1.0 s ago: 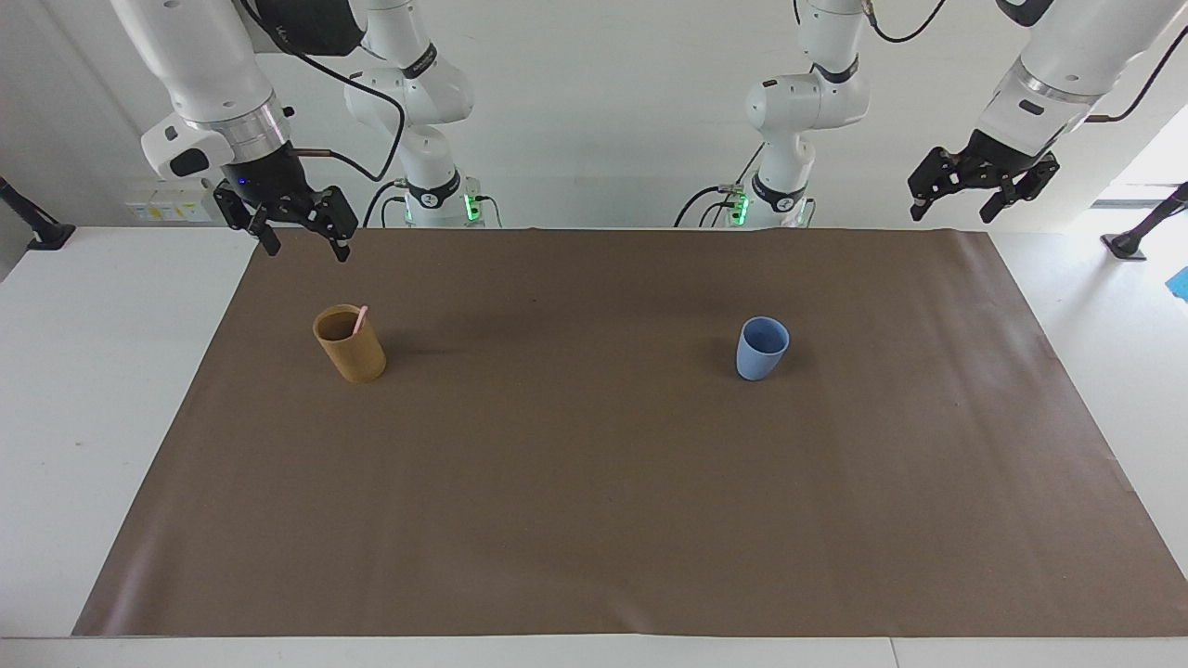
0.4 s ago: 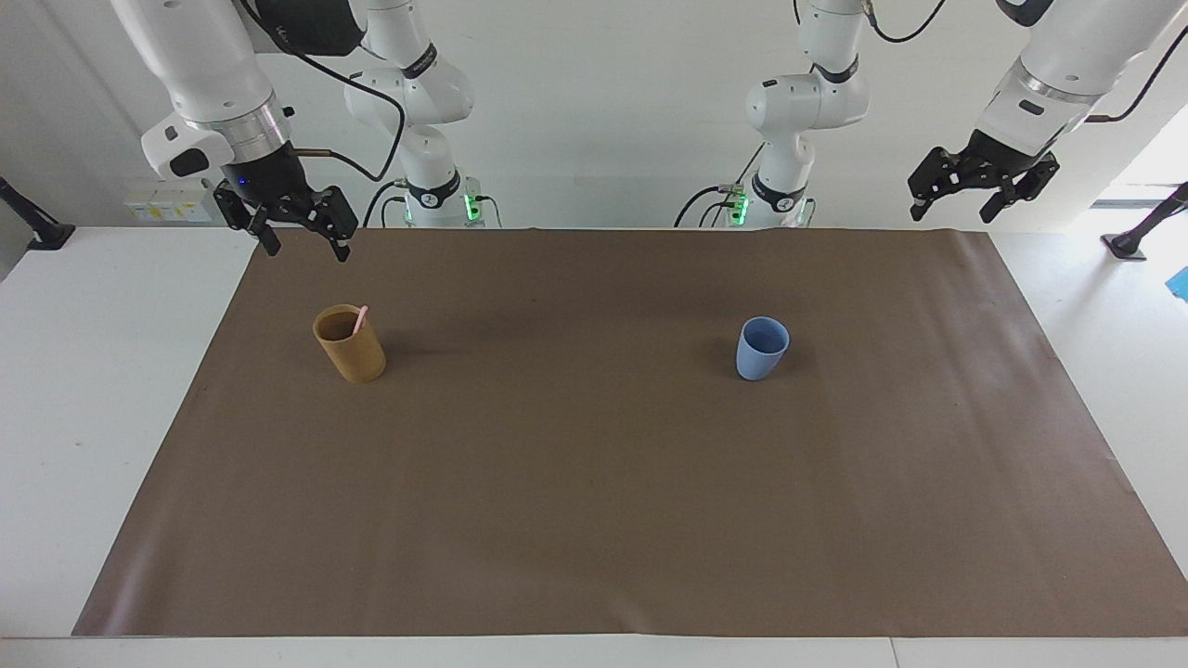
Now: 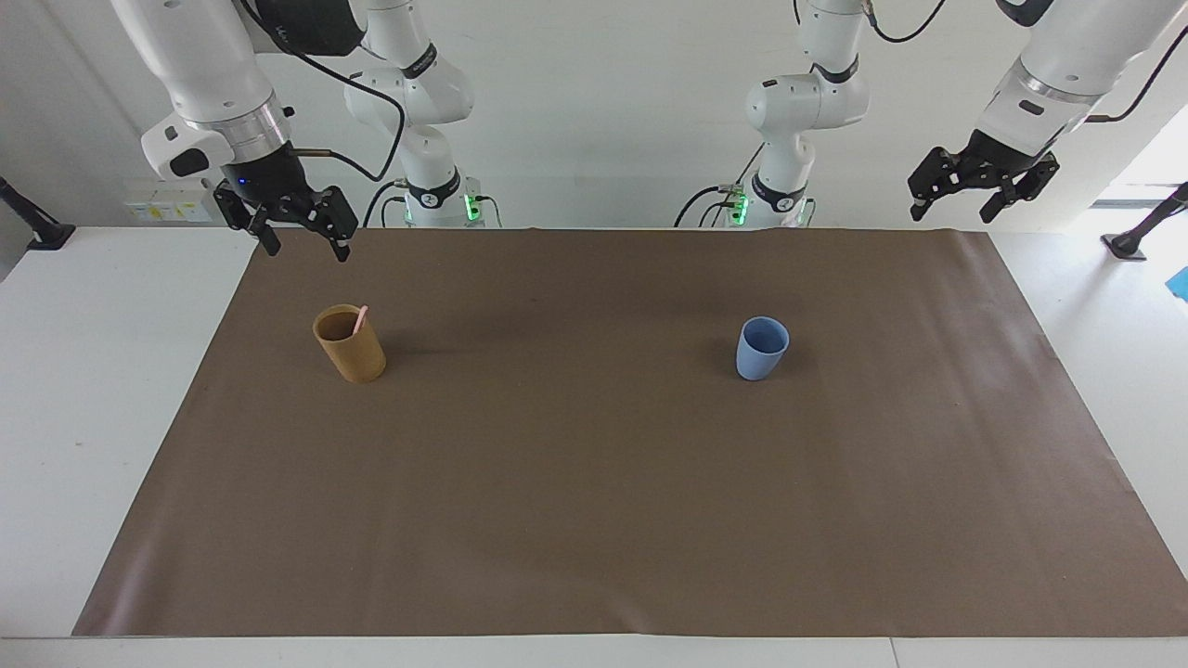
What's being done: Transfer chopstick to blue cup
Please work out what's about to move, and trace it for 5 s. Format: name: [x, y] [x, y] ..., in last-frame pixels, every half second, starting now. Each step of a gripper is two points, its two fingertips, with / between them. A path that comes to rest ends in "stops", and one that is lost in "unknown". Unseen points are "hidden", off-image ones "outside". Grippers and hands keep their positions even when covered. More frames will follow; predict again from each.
pink chopstick: [354, 332] [354, 332] [354, 332] [354, 332] [354, 332] [354, 332] [357, 328] [356, 322] [340, 315] [332, 302] [340, 286]
blue cup: [761, 347] [761, 347] [761, 347] [761, 347] [761, 347] [761, 347] [758, 340] [705, 322] [619, 327] [577, 336] [573, 343]
left gripper: [273, 252]/[343, 260] [271, 252]/[342, 260] [265, 258]/[336, 266] [272, 272]/[341, 280] [304, 307]/[374, 306] [330, 330]/[389, 319] [346, 328]/[372, 320] [350, 321]/[360, 317] [333, 312]/[342, 308] [317, 294]/[328, 291] [315, 275]/[326, 273]
right gripper: [915, 219]/[986, 221] [912, 219]/[982, 223] [886, 240]/[955, 245] [830, 283]/[894, 286] [782, 322]/[833, 328] [770, 341]/[796, 348] [771, 336]/[784, 342] [719, 317]/[732, 323] [632, 322]/[645, 327] [590, 332]/[603, 338] [586, 337]/[599, 343]

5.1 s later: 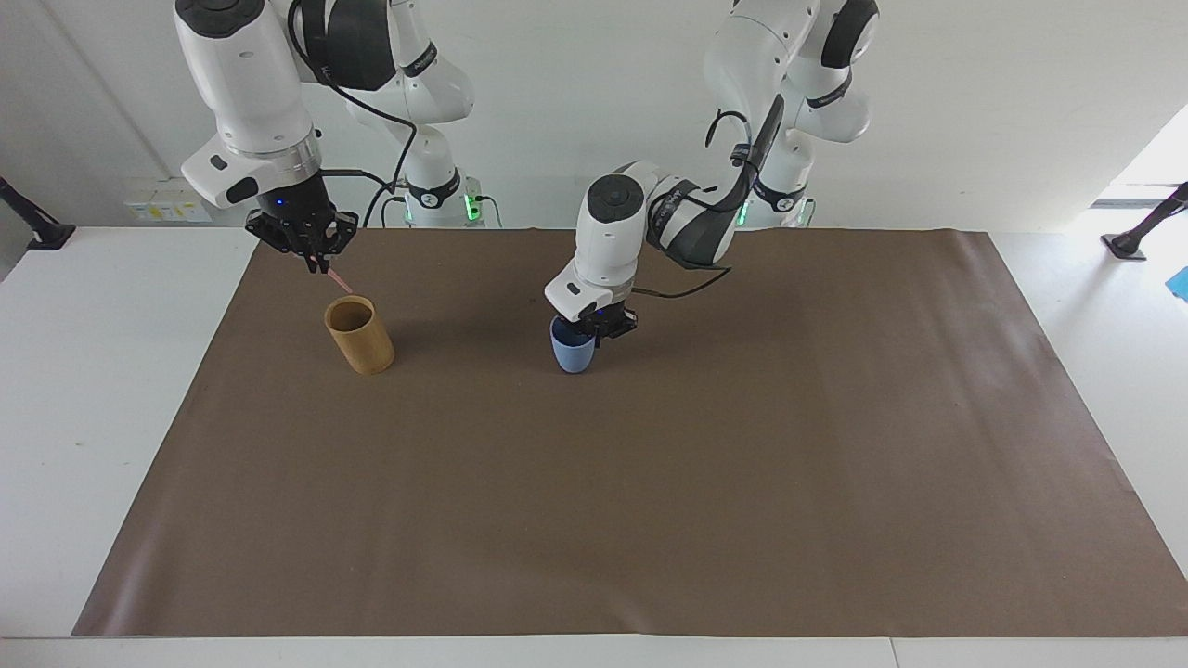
pink chopstick: [342, 284] [407, 280] [497, 296] [550, 308] [567, 316] [570, 334] [563, 341] stops
left gripper: [316, 273]/[327, 271] [374, 276]/[383, 274] [462, 285]/[471, 285] [518, 297]/[527, 297] [536, 305]/[545, 305] [543, 321]/[556, 321] [519, 316]/[552, 319] [401, 296]/[463, 303] [308, 274]/[376, 282] [288, 262]/[359, 271] [292, 267]/[363, 276]
right gripper: [587, 338]/[600, 343] [620, 335]/[678, 336] [708, 310]/[770, 308] [830, 310]/[894, 315] [871, 306]/[936, 314] [896, 270]/[966, 280] [908, 218]/[982, 227] [909, 217]/[981, 227] [911, 226]/[983, 236] stops

